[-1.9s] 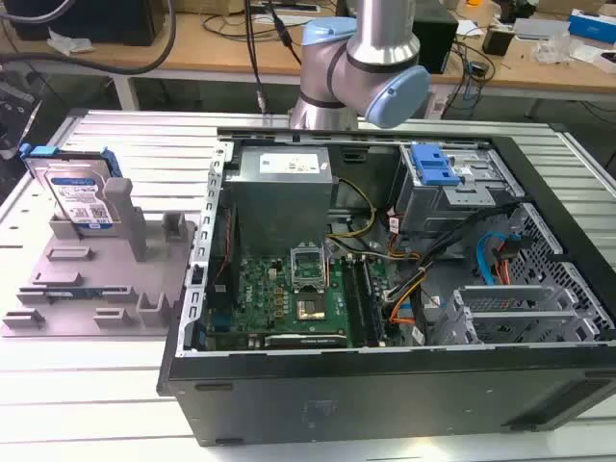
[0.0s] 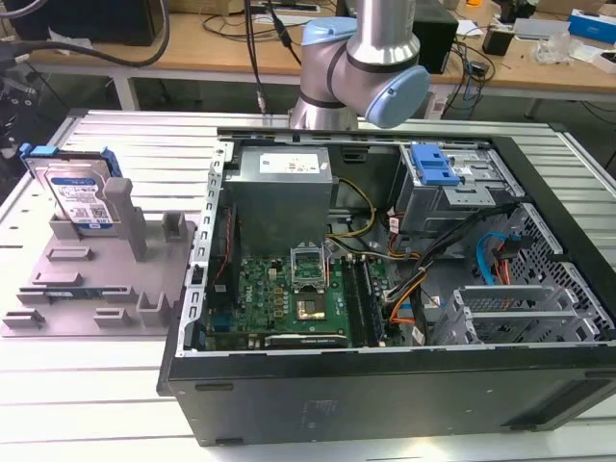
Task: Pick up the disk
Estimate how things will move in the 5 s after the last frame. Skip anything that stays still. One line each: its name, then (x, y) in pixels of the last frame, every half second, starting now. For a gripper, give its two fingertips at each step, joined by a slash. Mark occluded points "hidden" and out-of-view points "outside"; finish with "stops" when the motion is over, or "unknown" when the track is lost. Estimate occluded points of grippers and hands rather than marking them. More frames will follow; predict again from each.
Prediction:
black two-finger gripper: (12, 173)/(27, 158) (20, 172)/(30, 155) (29, 171)/(33, 152) (31, 173)/(36, 151) (33, 174)/(39, 150) stops

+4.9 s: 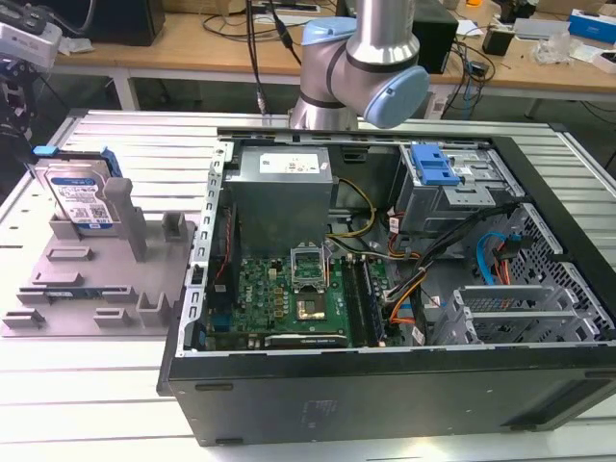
black two-finger gripper: (32, 171)/(40, 146) (26, 168)/(41, 145) (20, 164)/(42, 143) (20, 162)/(43, 141) (20, 160)/(44, 139) (21, 157)/(44, 137) (21, 157)/(44, 137) (21, 156)/(44, 136) (20, 155)/(44, 135) (22, 157)/(45, 137) (25, 160)/(48, 139)

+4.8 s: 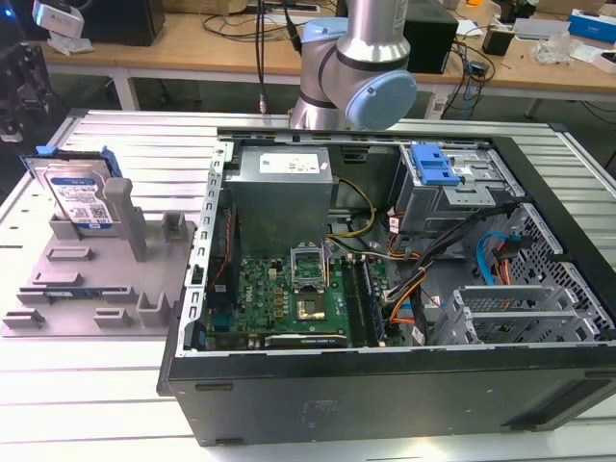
black two-finger gripper: (23, 159)/(46, 138) (29, 162)/(50, 140) (35, 165)/(53, 142) (36, 167)/(54, 145) (38, 170)/(54, 148) (40, 173)/(55, 151) (41, 175)/(56, 154) (43, 177)/(57, 156) (44, 179)/(57, 158) (46, 180)/(57, 161) (47, 182)/(56, 163)

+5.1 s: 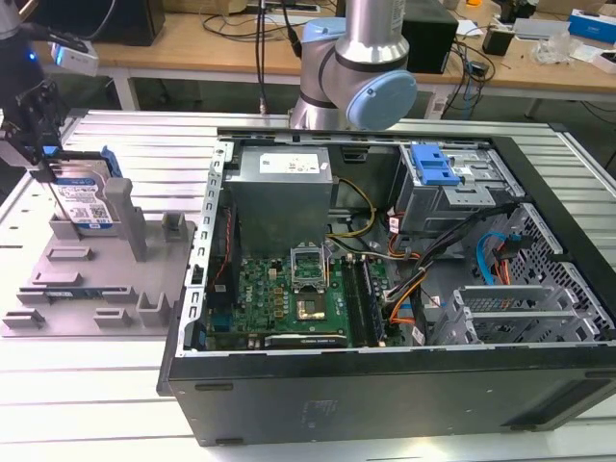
hard disk in blue caddy: (80, 192) (80, 192) (80, 192) (80, 192) (80, 192) (80, 192) (79, 188) (77, 182) (70, 169) (62, 152) (52, 130)
black two-finger gripper: (47, 182)/(56, 164) (48, 182)/(56, 165) (50, 182)/(55, 166) (51, 182)/(55, 167) (52, 182)/(55, 168) (52, 182)/(55, 168) (50, 179)/(52, 165) (45, 172)/(48, 159) (37, 157)/(40, 143) (32, 147)/(36, 134) outside

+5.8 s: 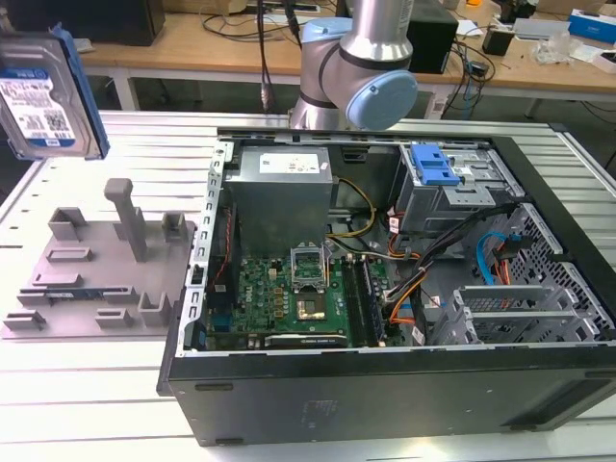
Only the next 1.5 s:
hard disk in blue caddy: (36, 95) (23, 67) stops

